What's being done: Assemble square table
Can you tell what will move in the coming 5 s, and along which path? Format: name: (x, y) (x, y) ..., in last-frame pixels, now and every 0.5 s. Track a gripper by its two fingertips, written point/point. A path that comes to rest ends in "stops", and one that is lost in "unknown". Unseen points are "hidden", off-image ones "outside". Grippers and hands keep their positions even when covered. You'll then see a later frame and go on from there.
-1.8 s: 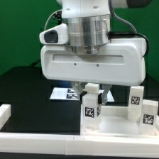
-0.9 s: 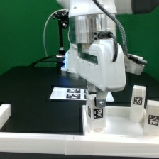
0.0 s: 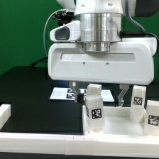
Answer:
white table leg with tags: (95, 115) (98, 115) (97, 115) (97, 115) (99, 116) (98, 116) stops
gripper: (82, 103)/(114, 106) (85, 106)/(112, 107) (91, 106)/(104, 108) (91, 106)/(99, 109) (96, 105)/(98, 109) (91, 103)/(113, 111) (84, 103)/(115, 109) (82, 105)/(107, 107) (91, 106)/(104, 109) (90, 106)/(95, 110) (93, 104)/(96, 110)

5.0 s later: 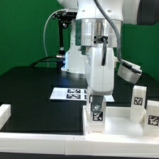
gripper: (93, 104)/(96, 110) (96, 102)/(117, 109) (80, 102)/(108, 107) (79, 105)/(111, 108) (84, 106)/(103, 108) (89, 106)/(101, 109) (99, 106)/(102, 110) (103, 106)/(101, 111) (103, 107)/(121, 115) (88, 106)/(118, 112) (92, 108)/(116, 112)

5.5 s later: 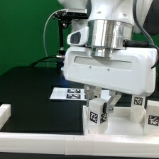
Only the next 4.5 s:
gripper: (94, 108)/(105, 112) (100, 108)/(102, 112) (103, 109)/(99, 112) (99, 106)/(104, 113) (89, 107)/(110, 114) (87, 108)/(110, 113) (93, 108)/(101, 112) (99, 108)/(98, 112) (100, 108)/(94, 112) (102, 103)/(92, 110)

